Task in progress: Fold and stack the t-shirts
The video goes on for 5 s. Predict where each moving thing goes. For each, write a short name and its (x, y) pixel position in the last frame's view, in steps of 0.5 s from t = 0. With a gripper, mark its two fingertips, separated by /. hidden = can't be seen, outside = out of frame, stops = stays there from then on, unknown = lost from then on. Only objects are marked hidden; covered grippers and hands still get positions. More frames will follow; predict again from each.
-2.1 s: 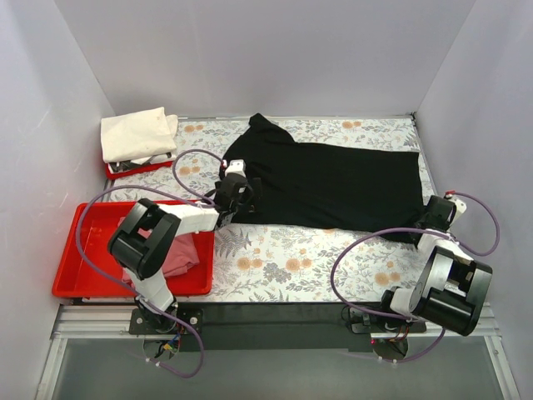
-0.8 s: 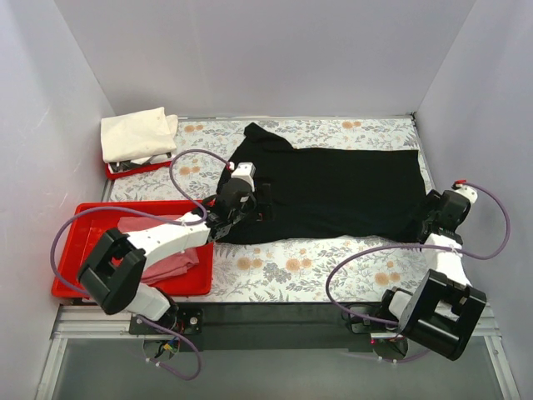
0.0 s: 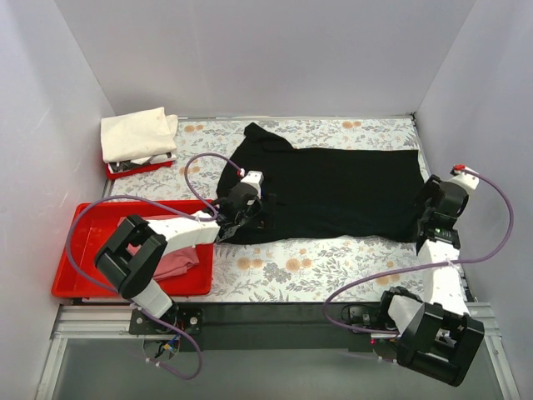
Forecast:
robot's left gripper: (250, 215)/(274, 219) (251, 218)/(275, 223) (253, 217)/(276, 222) (253, 215)/(277, 220) (253, 215)/(277, 219) (253, 215)/(276, 219) (252, 214)/(276, 219) (250, 213)/(274, 218) (242, 197)/(267, 198) (250, 171)/(273, 170) (233, 182)/(257, 181)
robot's right gripper: (423, 193)/(436, 200) (413, 198)/(426, 204) (414, 201)/(425, 206) (417, 192)/(426, 195) (416, 200)/(425, 203) (421, 203)/(421, 204) (422, 199)/(422, 199) (425, 191)/(425, 191) (414, 188)/(418, 190) (403, 186)/(409, 190) (398, 184)/(404, 188)

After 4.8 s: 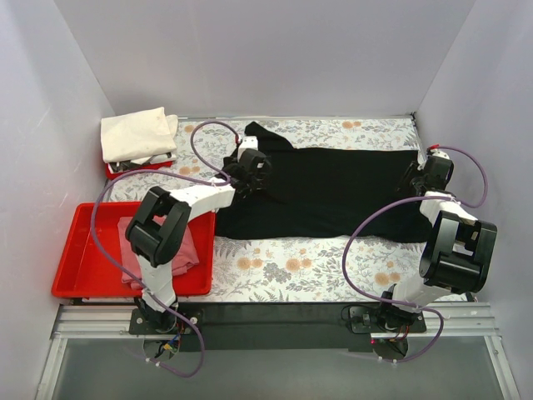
robot's left gripper: (238, 179)/(262, 179) (229, 188)/(249, 187) (227, 184)/(240, 185) (234, 180)/(234, 180) (236, 162)/(236, 162) (231, 159)/(239, 161) (226, 168)/(236, 169) (232, 189)/(241, 189) (231, 193)/(239, 193) (230, 195)/(238, 195) (227, 200)/(235, 200)
robot's right gripper: (398, 185)/(404, 188) (397, 184)/(404, 187) (396, 186)/(403, 189) (395, 185)/(402, 189) (392, 185)/(399, 188) (385, 184)/(392, 187) (352, 170)/(359, 170) (295, 154)/(301, 153) (284, 165)/(290, 163) (285, 170)/(290, 169) (288, 169)/(288, 169)

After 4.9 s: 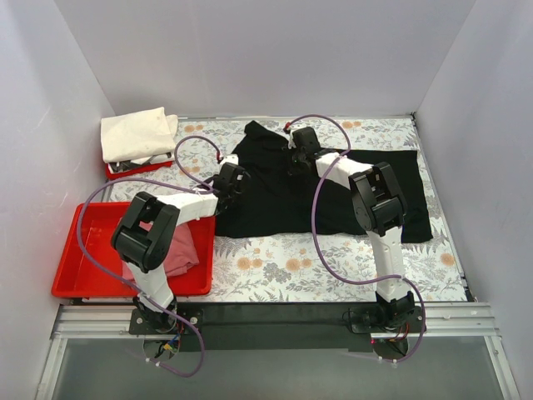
robot's left gripper: (227, 200)/(235, 199) (226, 202)/(234, 202) (226, 203)/(234, 203) (235, 183)/(244, 183) (252, 198)/(259, 199) (253, 217)/(260, 217) (256, 219)/(263, 218) (255, 225)/(261, 224) (248, 230)/(255, 230) stops
robot's right gripper: (288, 170)/(288, 170) (293, 168)/(293, 168) (293, 167)/(299, 165) (309, 150)/(323, 147) (381, 192)/(406, 197) (391, 209)/(412, 221) (399, 204)/(416, 218) (417, 221)/(435, 238) (424, 215)/(441, 229) (426, 224)/(436, 233) (431, 229)/(431, 229)

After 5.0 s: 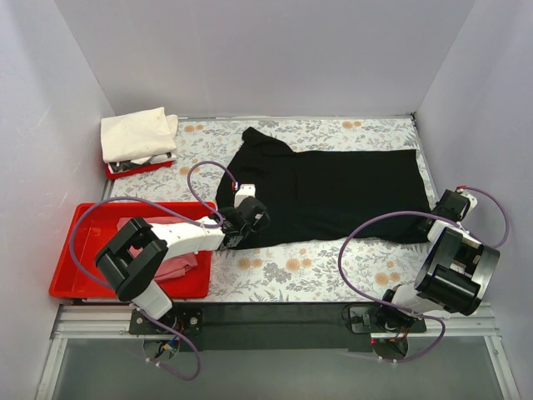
robot's left gripper: (245, 231)/(252, 231) (260, 207)/(267, 207) (275, 204)/(283, 205) (250, 174)/(258, 173) (239, 142)/(246, 139) (239, 141)/(245, 139) (242, 138)/(247, 136) (246, 137)/(249, 136) (242, 143)/(242, 143) (243, 127)/(244, 127) (239, 139)/(244, 137)
robot's right gripper: (431, 229)/(431, 229) (437, 233)/(437, 233) (441, 237)/(441, 237) (419, 204)/(442, 220) (386, 195)/(410, 204) (375, 190)/(400, 197) (369, 190)/(393, 195) (368, 189)/(392, 194) (368, 187)/(394, 193) (372, 186)/(398, 191) (371, 183)/(397, 188)

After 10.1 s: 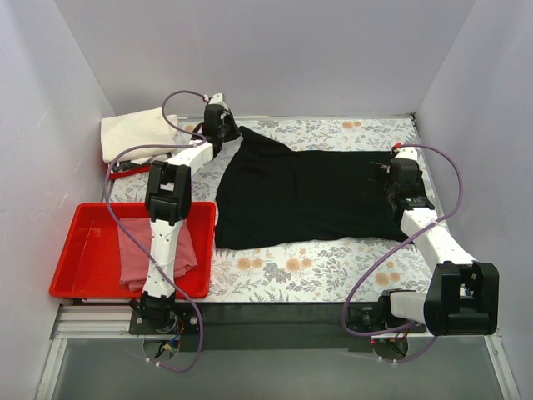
black t-shirt: (318, 193) (318, 194) (318, 195) (318, 195) (318, 195) (318, 196) (318, 198) (319, 202) (318, 207) (316, 213) (316, 214)
robot's left gripper: (238, 130)/(238, 130) (238, 140)/(238, 140) (242, 150)/(242, 150) (243, 151)/(243, 151) (244, 151)/(244, 151) (246, 153)/(246, 153) (245, 149)/(245, 149) (239, 146)/(239, 146) (233, 171)/(233, 171) (225, 193)/(225, 193) (224, 212)/(226, 211)
robot's right gripper: (370, 186)/(397, 191) (382, 174)/(409, 180) (385, 160)/(409, 165) (399, 143)/(421, 149) (400, 148)/(417, 154) (409, 157)/(414, 159) (413, 164)/(413, 164) (417, 160)/(417, 160) (417, 177)/(417, 177) (420, 188)/(420, 188) (427, 200)/(427, 200)

